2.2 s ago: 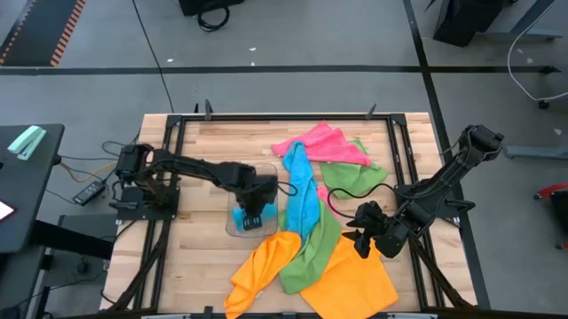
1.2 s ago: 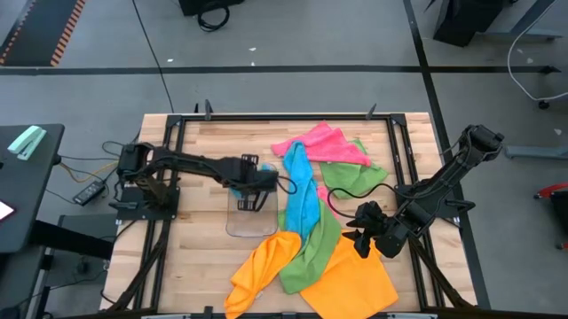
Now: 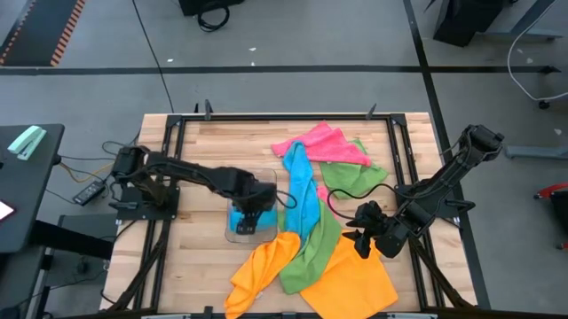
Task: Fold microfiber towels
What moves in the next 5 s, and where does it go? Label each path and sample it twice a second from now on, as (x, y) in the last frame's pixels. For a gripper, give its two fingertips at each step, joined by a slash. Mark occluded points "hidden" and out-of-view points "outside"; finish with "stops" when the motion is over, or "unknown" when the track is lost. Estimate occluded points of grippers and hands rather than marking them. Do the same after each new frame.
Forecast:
folded blue towel: (253, 217) (253, 216) (253, 217) (253, 218) (252, 216) (254, 215) (256, 208) (258, 205) stops
robot's left gripper: (256, 207)/(255, 223) (261, 205)/(261, 217) (263, 212)/(263, 220) (264, 216)/(264, 217) (260, 213)/(260, 213) (262, 205)/(262, 206) (266, 200)/(265, 201) (277, 189)/(276, 196) (261, 194)/(260, 202) (257, 193)/(256, 201) (260, 193)/(260, 198)

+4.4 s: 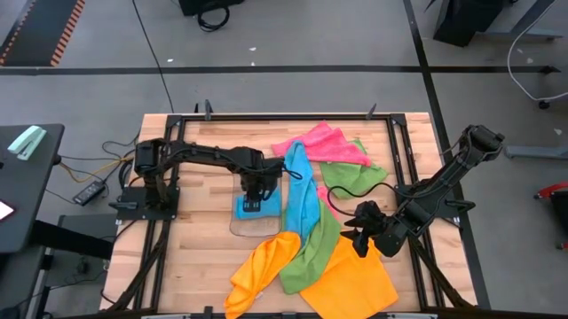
robot's left gripper: (256, 193)/(256, 201) (259, 193)/(259, 197) (259, 190)/(259, 194) (259, 189)/(259, 194) (256, 190)/(256, 195) (259, 190)/(259, 194) (259, 193)/(259, 193) (261, 189)/(261, 189) (253, 188)/(253, 188) (259, 186)/(259, 186) (260, 176)/(259, 184)

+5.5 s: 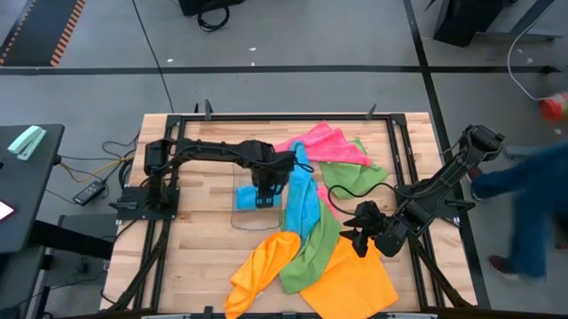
robot's left gripper: (267, 192)/(267, 201) (266, 209)/(266, 217) (260, 199)/(259, 204) (254, 200)/(254, 204) (257, 205)/(258, 210) (264, 204)/(265, 208) (266, 211)/(266, 216) (265, 211)/(266, 216) (260, 202)/(261, 207) (261, 210)/(261, 214) (260, 214)/(260, 217)
robot's right gripper: (340, 232)/(344, 223) (339, 232)/(343, 222) (330, 232)/(332, 223) (302, 223)/(304, 214) (279, 216)/(281, 207) (279, 223)/(280, 214) stops

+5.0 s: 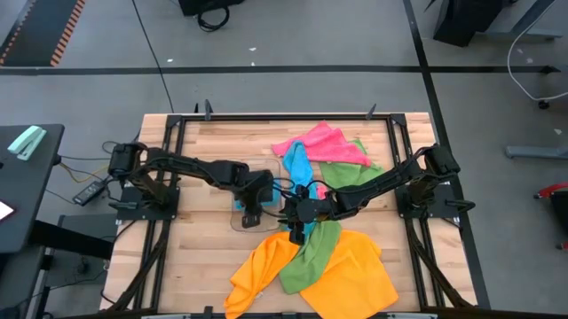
folded blue towel: (257, 195) (257, 191) (256, 193) (255, 194) (254, 195) (254, 186) stops
robot's left gripper: (260, 214)/(260, 217) (256, 218)/(256, 220) (258, 210)/(258, 212) (258, 213)/(258, 215) (257, 204)/(257, 206) (254, 193)/(254, 195) (252, 191)/(253, 193) (253, 194)/(253, 195) (247, 195)/(247, 196) (254, 216)/(254, 217) (268, 232)/(268, 234)
robot's right gripper: (278, 220)/(280, 212) (278, 220)/(280, 211) (276, 220)/(278, 212) (277, 218)/(278, 209) (279, 221)/(280, 212) (280, 221)/(281, 213) (280, 221)/(281, 213) (279, 221)/(281, 212) (283, 215)/(284, 206) (295, 214)/(296, 205) (301, 232)/(301, 224)

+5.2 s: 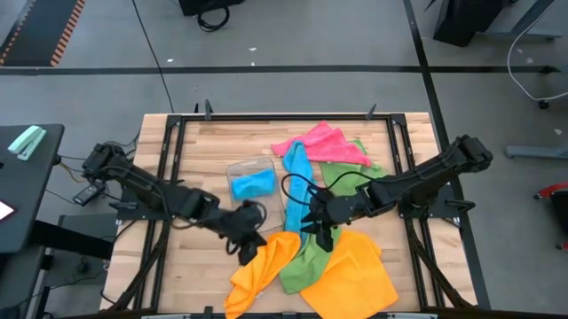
robot's left gripper: (266, 246)/(266, 247) (252, 268)/(253, 270) (255, 271)/(255, 272) (252, 282)/(253, 282) (248, 289)/(248, 291) (256, 276)/(257, 278) (271, 251)/(271, 252) (282, 215)/(283, 215) (285, 209)/(285, 210) (276, 199)/(276, 200) (275, 199)/(276, 200)
robot's right gripper: (300, 229)/(302, 221) (301, 232)/(304, 226) (303, 235)/(307, 229) (303, 236)/(307, 231) (296, 237)/(299, 230) (301, 242)/(304, 236) (315, 198)/(321, 193) (317, 168)/(322, 164) (308, 172)/(312, 169) (307, 163)/(313, 161) (306, 168)/(311, 166)

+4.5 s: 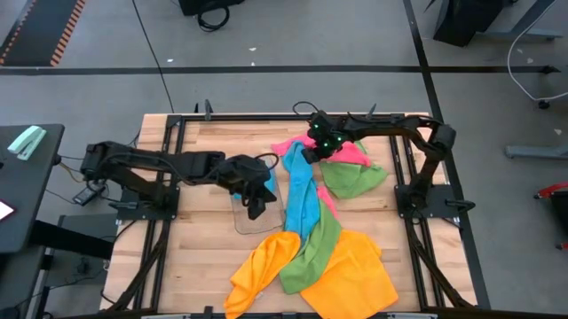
crumpled blue towel: (302, 193) (302, 193) (302, 193) (302, 194) (302, 199) (303, 204) (305, 208) stops
robot's left gripper: (276, 199)/(276, 200) (275, 199)/(276, 200) (275, 199)/(276, 200) (274, 198)/(275, 198) (276, 183)/(277, 185) (296, 163)/(296, 165) (291, 198)/(294, 204) (291, 205)/(295, 212) (289, 203)/(295, 212) (289, 198)/(297, 213) (295, 197)/(300, 205)
robot's right gripper: (307, 163)/(313, 161) (306, 168)/(311, 166) (306, 169)/(306, 169) (301, 163)/(301, 163) (301, 166)/(301, 166) (315, 173)/(315, 173) (316, 187)/(316, 187) (312, 187)/(312, 187) stops

